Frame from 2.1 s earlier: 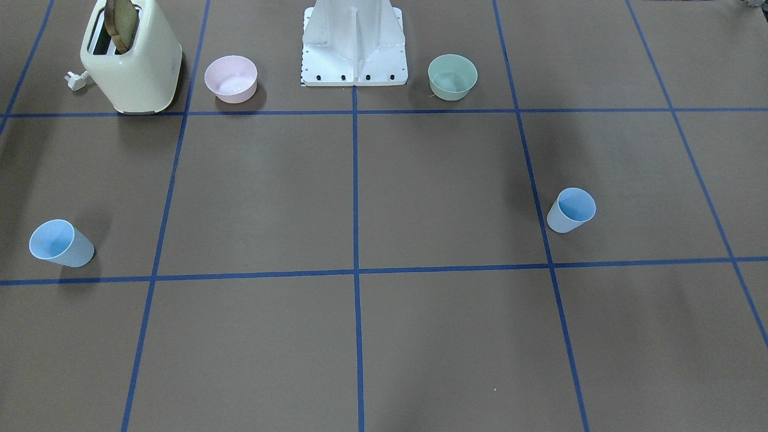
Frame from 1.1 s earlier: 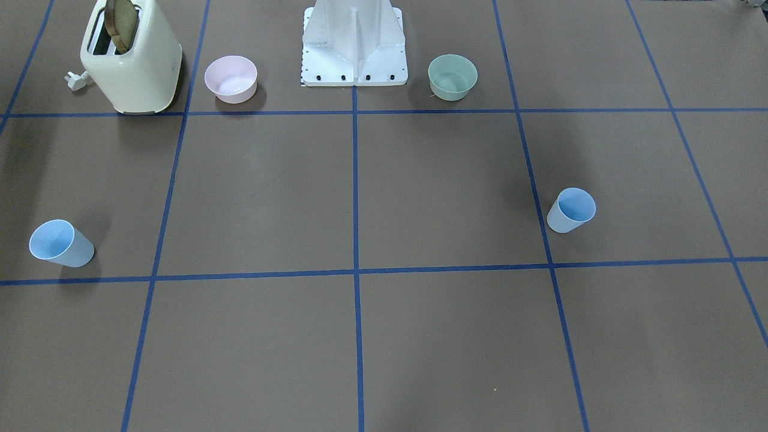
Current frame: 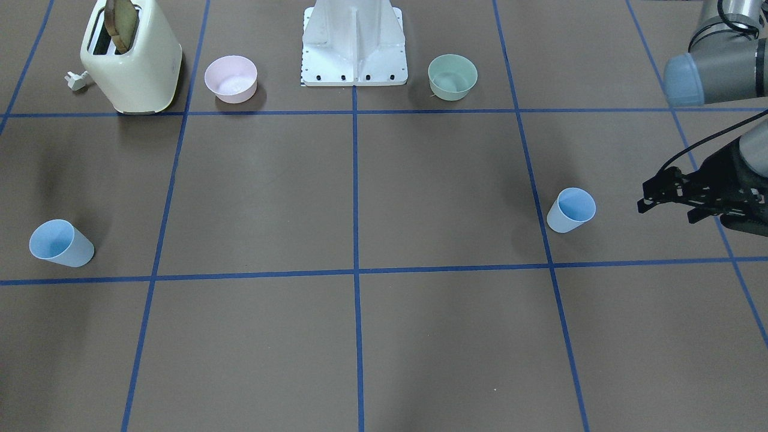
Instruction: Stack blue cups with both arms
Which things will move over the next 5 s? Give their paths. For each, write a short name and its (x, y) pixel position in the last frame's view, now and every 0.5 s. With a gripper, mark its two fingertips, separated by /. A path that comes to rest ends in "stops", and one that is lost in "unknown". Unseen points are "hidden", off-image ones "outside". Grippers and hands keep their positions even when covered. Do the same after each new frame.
light blue cup: (571, 210) (571, 210) (571, 210) (571, 210) (560, 209) (528, 207) (496, 206) (441, 205) (387, 205) (377, 205) (368, 205)
robot's left gripper: (688, 219)/(642, 208) (632, 218)/(589, 210) (608, 211)/(570, 203) (604, 211)/(574, 205) (589, 212)/(579, 210) (574, 204)/(573, 203) (524, 205)/(523, 205) (452, 199)/(451, 199) (402, 203)/(401, 203) (385, 205)/(383, 205) (380, 206)/(379, 206)
robot's right gripper: outside (10, 212)/outside (11, 210)/outside (11, 210)/outside (12, 210)/outside (12, 212)/outside (10, 216)/outside (9, 220)/outside (17, 226)/outside (23, 230)/outside (26, 230)/outside

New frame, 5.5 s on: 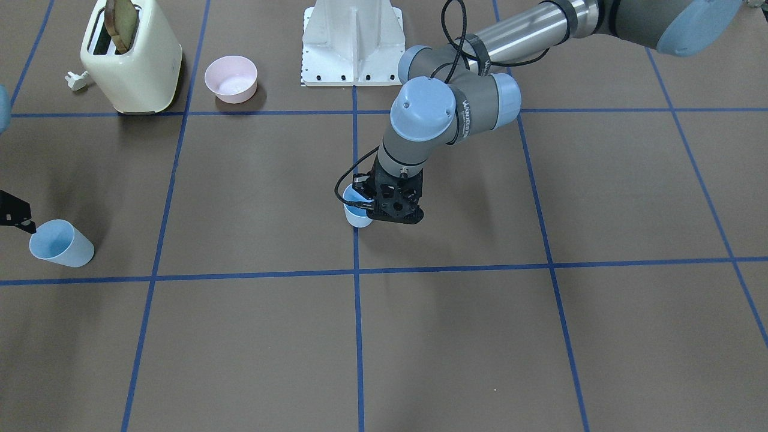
light blue cup: (61, 244) (61, 244) (61, 244) (61, 244) (61, 244) (61, 244) (61, 244) (63, 244) (72, 244) (84, 244) (107, 241)
robot's left gripper: (379, 205)/(378, 204) (375, 201)/(372, 201) (386, 202)/(359, 197) (408, 205)/(364, 197) (438, 209)/(393, 201) (445, 210)/(400, 203) (456, 212)/(412, 205) (460, 213)/(416, 206) (469, 213)/(425, 204) (497, 216)/(453, 206) (578, 232)/(533, 218)
robot's right gripper: (27, 230)/outside (27, 230)/outside (29, 232)/outside (34, 233)/outside (41, 238)/outside (49, 241)/(8, 256) (42, 246)/(24, 253) (39, 250)/(33, 253) (42, 253)/(39, 254) (48, 255)/(45, 256) (75, 250)/(73, 251)

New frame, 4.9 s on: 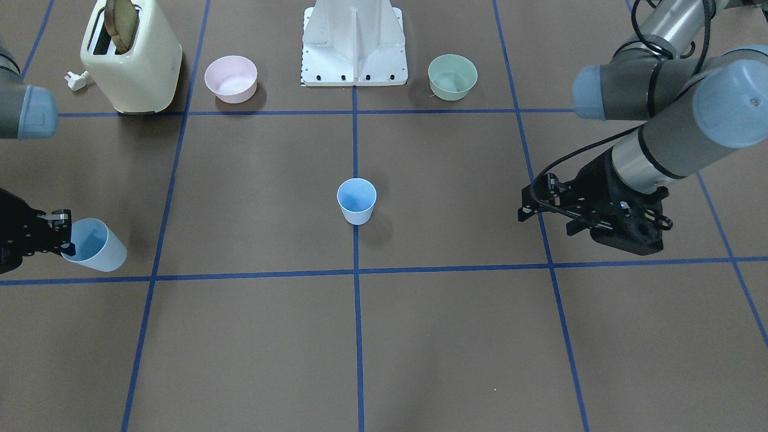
light blue cup: (95, 245) (176, 221) (255, 196) (320, 171) (338, 170) (356, 168) (357, 179) (357, 190) (356, 197) stops
robot's left gripper: (564, 230)/(520, 216) (659, 242)/(611, 223) (706, 234)/(659, 215) (729, 224)/(684, 205) (731, 221)/(687, 202) (731, 220)/(687, 202) (731, 220)/(687, 202) (730, 220)/(687, 202) (731, 220)/(688, 202) (748, 223)/(701, 205) outside/(727, 204)
robot's right gripper: (68, 252)/(65, 253) (147, 233)/(144, 234) (236, 199)/(234, 200) (306, 171)/(304, 172) (334, 164)/(332, 165) (338, 170)/(336, 170) (337, 182)/(335, 183) (339, 186)/(337, 186) (341, 187)/(328, 189) (332, 191)/(285, 201) (215, 235)/(161, 246)

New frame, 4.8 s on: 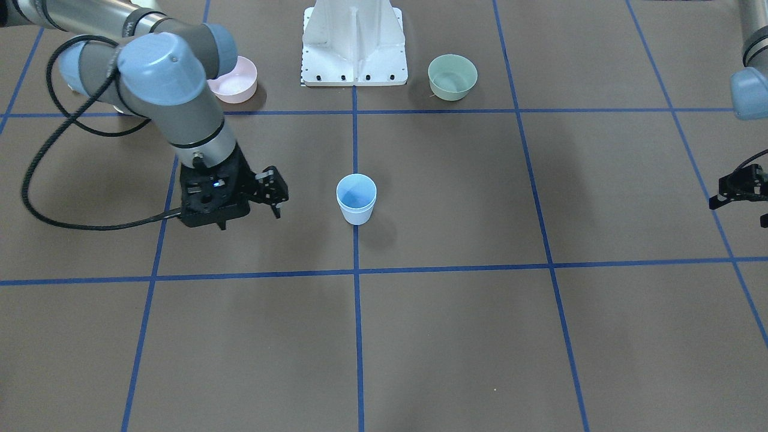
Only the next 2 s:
robot's left gripper: (760, 223)/(713, 206) outside/(747, 199) outside outside outside
robot's right gripper: (271, 217)/(221, 228) (136, 249)/(78, 256) outside outside outside

